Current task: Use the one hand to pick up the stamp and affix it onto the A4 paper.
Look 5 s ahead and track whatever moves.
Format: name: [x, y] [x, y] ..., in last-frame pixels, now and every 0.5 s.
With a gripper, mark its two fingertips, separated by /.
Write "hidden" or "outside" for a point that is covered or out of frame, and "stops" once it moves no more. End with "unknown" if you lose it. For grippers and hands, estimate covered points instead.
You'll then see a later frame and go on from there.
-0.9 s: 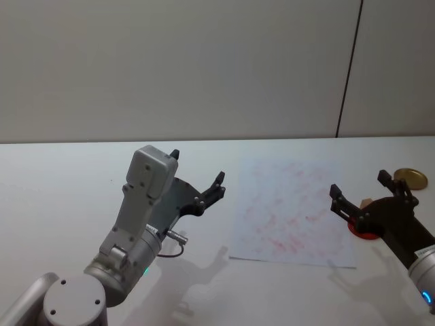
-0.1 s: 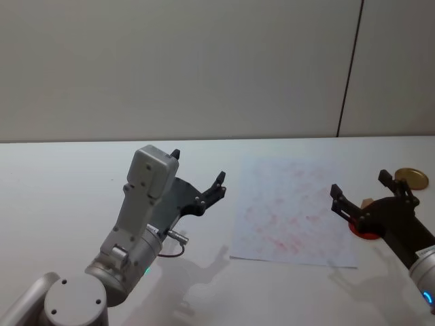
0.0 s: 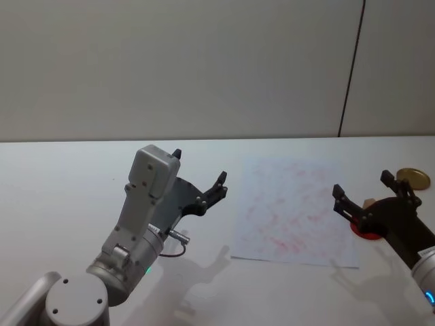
wooden block stamp: [372, 215] [372, 215] [372, 215] [372, 215] [372, 215] [372, 215] [372, 213] [362, 199] [338, 195] [321, 210] [321, 228]
robot's right gripper: [334, 189]/[379, 174] [350, 195]/[393, 182] [357, 206]/[399, 193] [357, 212]/[397, 201] [354, 214]/[394, 204] [359, 212]/[382, 206] [366, 210]/[375, 208] [359, 194]/[368, 191] [326, 187]/[335, 184] [310, 209]/[319, 205] [313, 227]/[321, 223]

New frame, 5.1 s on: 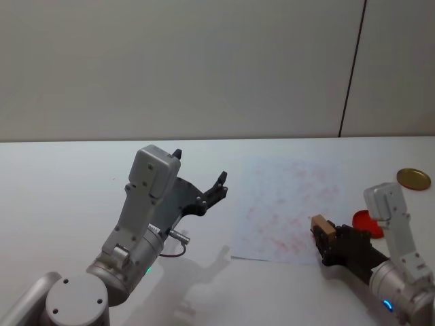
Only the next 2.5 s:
wooden block stamp: [322, 232] [324, 236] [338, 217] [353, 199] [370, 206] [379, 215]
robot's right gripper: [313, 229]/[322, 225] [315, 235]/[323, 231] [319, 222]/[328, 218] [344, 196]/[353, 193] [365, 201]/[374, 198] [370, 210]/[382, 207]

